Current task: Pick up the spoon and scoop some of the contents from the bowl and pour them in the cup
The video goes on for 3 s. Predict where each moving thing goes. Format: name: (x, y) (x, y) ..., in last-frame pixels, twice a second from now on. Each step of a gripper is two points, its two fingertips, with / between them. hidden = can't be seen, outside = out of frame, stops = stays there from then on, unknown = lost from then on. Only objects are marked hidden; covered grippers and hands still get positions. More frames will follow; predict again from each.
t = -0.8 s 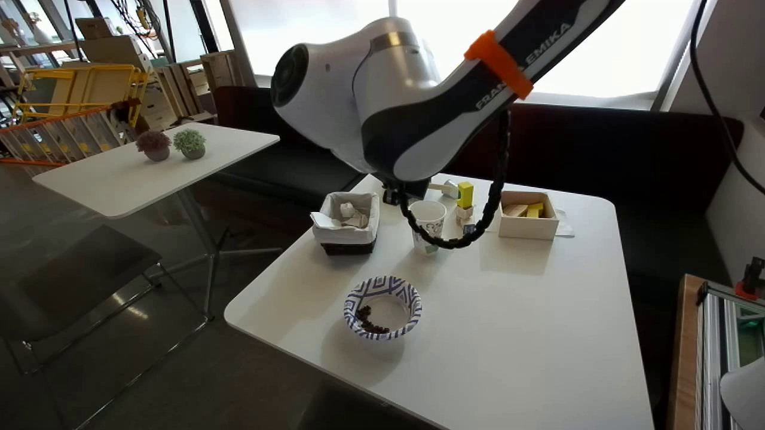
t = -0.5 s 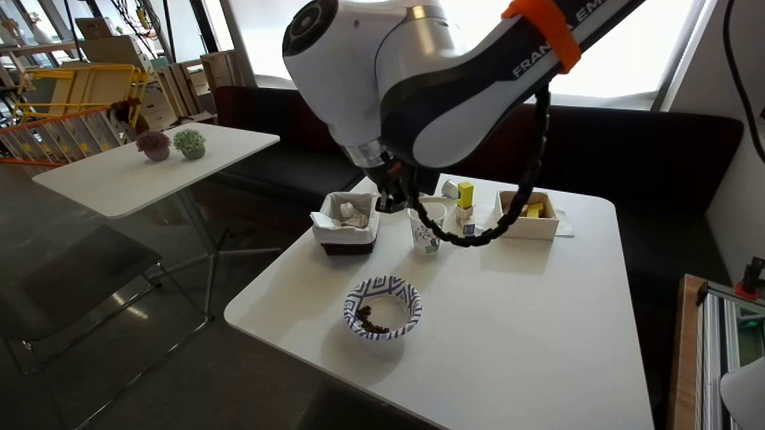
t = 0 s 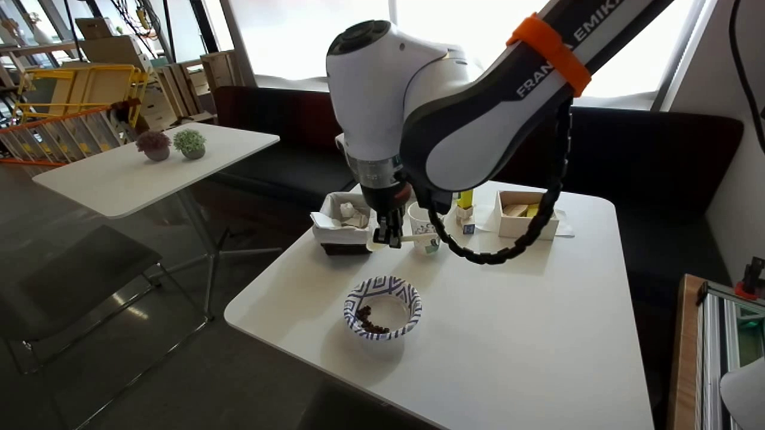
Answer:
white plastic spoon: (400, 240) (404, 276) (431, 301) (443, 314) (422, 304) (405, 301) (402, 306)
gripper: (396, 237)/(395, 243) (400, 275)/(400, 280) (434, 311)/(435, 316) (442, 318)/(444, 322) (420, 306)/(422, 310) (402, 298)/(403, 302) (391, 286)/(394, 301)

